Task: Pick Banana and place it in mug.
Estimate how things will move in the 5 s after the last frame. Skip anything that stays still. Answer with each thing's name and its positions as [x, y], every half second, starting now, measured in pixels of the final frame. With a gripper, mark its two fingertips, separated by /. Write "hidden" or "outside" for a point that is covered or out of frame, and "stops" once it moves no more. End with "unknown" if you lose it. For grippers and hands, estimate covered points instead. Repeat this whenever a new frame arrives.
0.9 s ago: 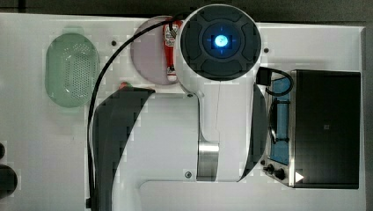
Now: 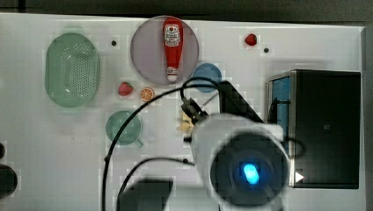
peeled yellow banana: [188, 121] [188, 121] hidden hidden hidden hidden hidden [111, 142] [117, 145] hidden hidden
gripper: [220, 144]/[195, 114] [213, 136]/[190, 121] [205, 128]/[182, 119] [203, 131]/[182, 123] [194, 123]/[183, 120] [199, 134]/[187, 130] [182, 111]/[165, 105] [108, 139]/[95, 132] [112, 145]/[101, 137] [125, 140]/[104, 123] [133, 144]/[112, 124]

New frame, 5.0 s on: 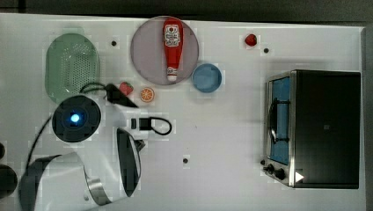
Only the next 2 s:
gripper: [134, 141]/[112, 120] [168, 129]/[143, 95] [228, 149]/[206, 114] [229, 152]/[206, 117] [225, 148]/[202, 113]

